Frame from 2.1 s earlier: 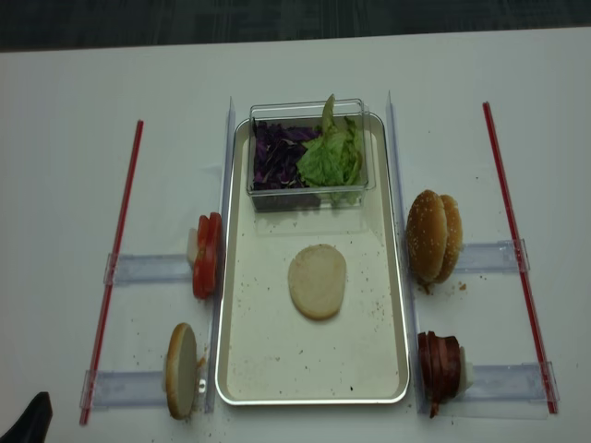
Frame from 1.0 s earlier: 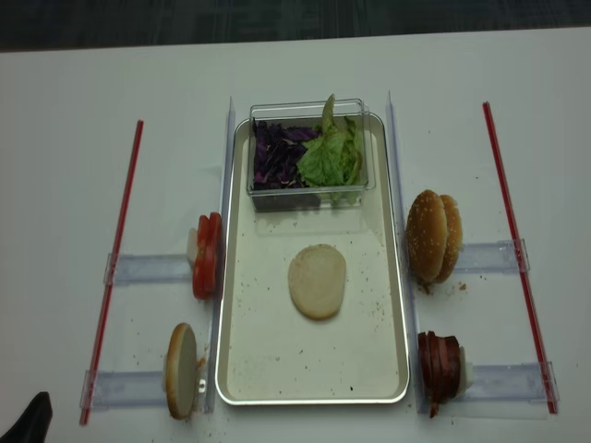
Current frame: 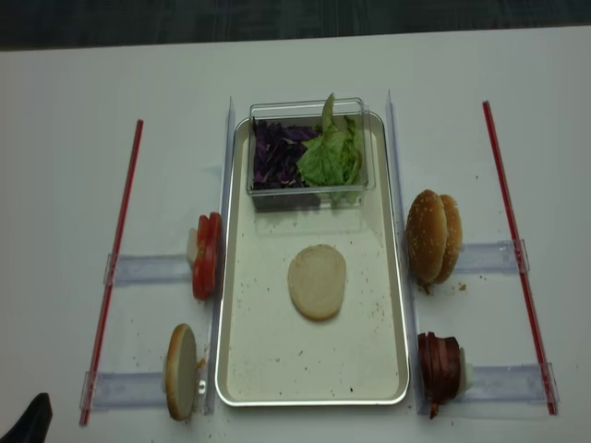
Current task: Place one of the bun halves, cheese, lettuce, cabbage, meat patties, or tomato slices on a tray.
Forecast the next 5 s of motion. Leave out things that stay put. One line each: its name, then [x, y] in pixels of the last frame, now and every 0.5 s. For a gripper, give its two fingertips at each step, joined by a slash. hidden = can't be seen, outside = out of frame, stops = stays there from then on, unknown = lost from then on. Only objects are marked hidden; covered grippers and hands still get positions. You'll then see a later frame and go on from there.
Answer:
right gripper: outside outside outside [552, 371]/[589, 371] [539, 308]/[589, 306] [510, 176]/[576, 175] [488, 143]/[552, 142] [470, 142]/[532, 139] [448, 141]/[508, 138] [384, 155]/[441, 143] [320, 169]/[375, 147]

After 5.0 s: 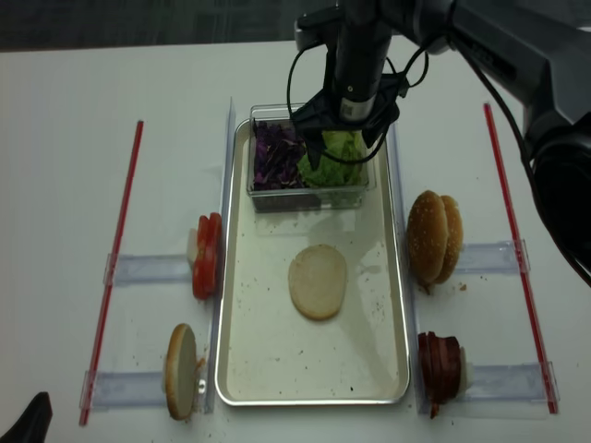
green lettuce leaf: [327, 161] [327, 161] [327, 161] [327, 161] [327, 163] [328, 164] [327, 150] [327, 138] [327, 132] [317, 132] [327, 154]
right gripper: [315, 170]/[369, 148] [309, 164]/[362, 141] [310, 165]/[355, 146] [311, 173]/[348, 156] [318, 179]/[341, 167] [325, 176]/[333, 172] [326, 160]/[331, 158] [327, 144]/[332, 143] [329, 138]/[334, 136] [319, 138]/[324, 136] [331, 160]/[335, 158]

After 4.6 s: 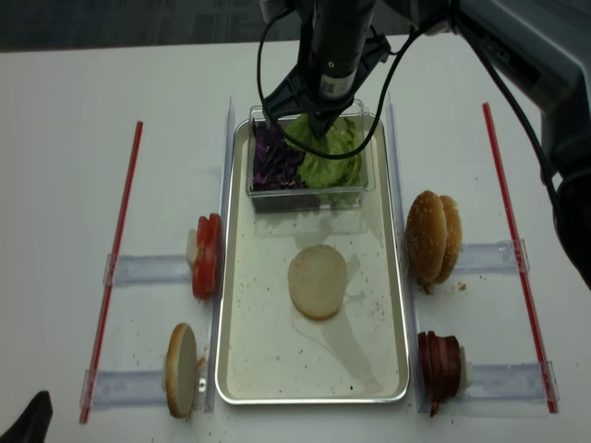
green lettuce leaf: [314, 133] [331, 160] [344, 204] [346, 246] [324, 279] [319, 279] [319, 276] stops
right gripper: [316, 138]/[320, 137] [334, 165]/[339, 163] [349, 210]/[354, 208] [352, 252]/[357, 250] [325, 286]/[329, 284] [315, 285]/[319, 283] [315, 278]/[321, 276] [299, 294]/[342, 261] [284, 275]/[342, 231] [294, 227]/[353, 191] [371, 166]/[433, 145]

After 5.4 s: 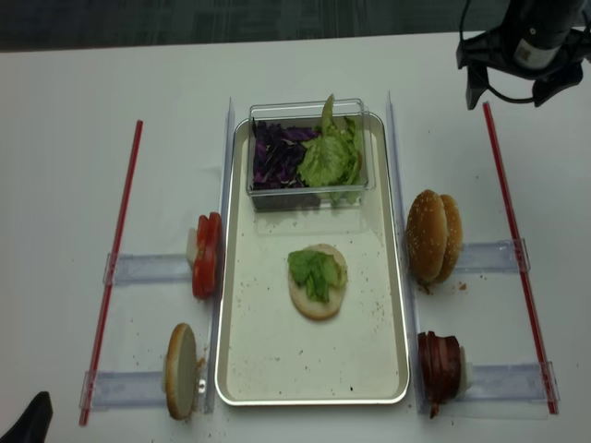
right gripper: [470, 110]/[537, 106] [481, 124]/[548, 121] [494, 185]/[564, 183] [529, 277]/[588, 275] [552, 332]/[589, 330] outside outside outside outside outside outside

